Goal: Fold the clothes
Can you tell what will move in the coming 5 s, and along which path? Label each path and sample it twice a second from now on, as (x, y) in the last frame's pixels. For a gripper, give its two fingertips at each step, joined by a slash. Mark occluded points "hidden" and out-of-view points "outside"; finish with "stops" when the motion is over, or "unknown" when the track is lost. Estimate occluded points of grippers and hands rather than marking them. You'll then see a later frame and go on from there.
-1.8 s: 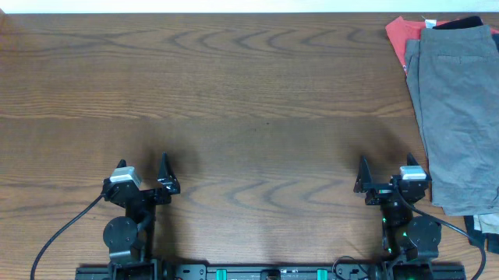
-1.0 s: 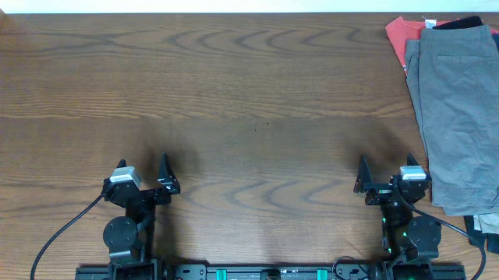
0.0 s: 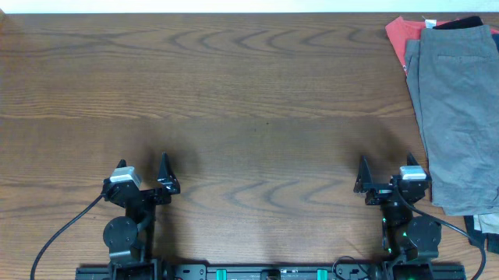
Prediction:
robot's right gripper: (363, 155)/(406, 154) (363, 155)/(406, 153) (321, 186)/(337, 170) (342, 182)/(357, 153) (377, 71)/(425, 75) (406, 40)/(457, 38) (411, 61)/(449, 57) (403, 75)/(435, 71) (412, 77)/(427, 76) (419, 79)/(423, 78) (427, 76)/(427, 76)

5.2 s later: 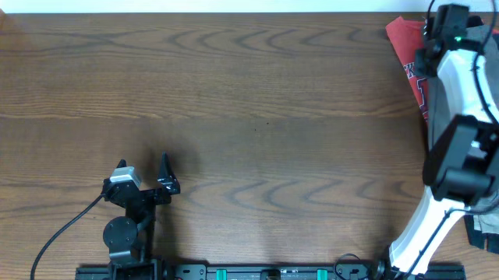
grey shorts: (469, 121) (437, 120) (328, 132) (297, 137) (284, 140) (274, 143) (274, 143) (271, 140) (280, 128) (288, 124) (288, 124)
robot's right gripper: (437, 64)/(437, 64) (376, 57)/(376, 57) (250, 95)/(250, 95) (213, 126)/(247, 109) (328, 118)/(369, 119) (360, 137)/(399, 148) (342, 161)/(373, 171) (348, 158)/(348, 158) (364, 122)/(365, 122) (356, 120)/(394, 126) (400, 99)/(438, 114)

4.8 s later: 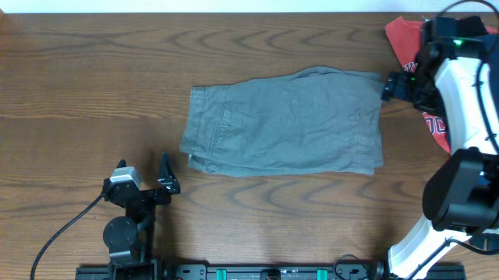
grey shorts: (288, 124) (288, 124) (288, 124) (288, 124) (288, 124) (288, 124) (288, 124) (290, 124) (297, 123) (304, 123) (272, 128)
robot's left gripper: (126, 162)/(165, 156) (126, 162)/(165, 156) (144, 160)/(178, 158) (181, 157)/(206, 167) (168, 119)/(198, 110) (162, 116)/(192, 107) (174, 127)/(203, 119) (181, 138)/(210, 131) (202, 139)/(225, 137) (217, 142)/(218, 142) (184, 144)/(185, 143)
robot's right gripper: (386, 97)/(425, 110) (399, 98)/(437, 114) stops

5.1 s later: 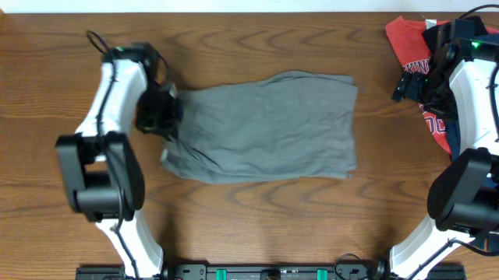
grey shorts: (264, 129) (252, 125) (253, 121) (265, 121) (268, 122) (275, 123) stops
robot's left gripper: (175, 136)/(176, 136) (171, 101)/(172, 101) (222, 101)/(223, 101) (257, 107)/(258, 107) (255, 112)/(276, 118) (253, 112)/(278, 119) (276, 125)/(284, 127) (306, 159)/(311, 161) (305, 167)/(310, 168) (309, 116)/(311, 117) (302, 115)/(304, 116)

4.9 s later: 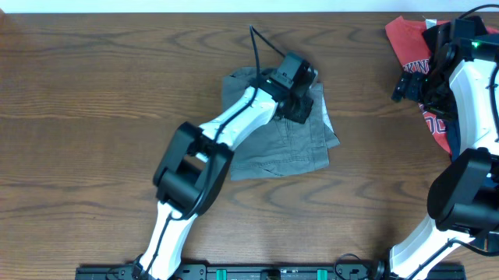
grey shorts: (277, 124) (277, 124) (277, 124) (277, 124) (277, 124) (278, 121) (210, 111) (111, 118) (125, 102) (127, 78) (117, 65)
robot's left gripper: (304, 109)/(306, 110) (300, 111)/(309, 115) (238, 80)/(276, 90) (191, 123)/(222, 118) (221, 136)/(248, 133) (239, 128)/(240, 128) (168, 120)/(168, 120) (84, 162)/(82, 141) (114, 157)/(114, 135) (146, 114)/(146, 109) (129, 99)/(130, 96)

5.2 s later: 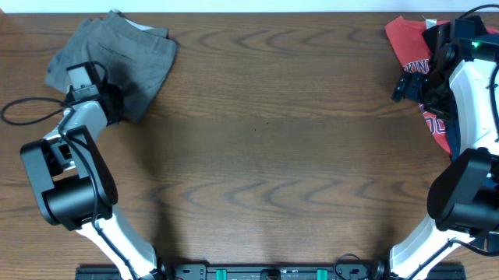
grey shorts: (111, 64) (117, 58) (129, 51) (93, 64) (64, 68) (75, 63) (86, 57) (92, 52) (91, 49) stops
robot's left gripper: (116, 102)/(116, 100) (142, 90)/(142, 89) (149, 82)/(149, 82) (95, 105)/(95, 104) (83, 105)/(83, 104) (121, 95)/(121, 95) (109, 93)/(109, 92) (112, 85)/(112, 85) (110, 78)/(115, 68) (100, 101)/(112, 72) (93, 126)/(109, 91)

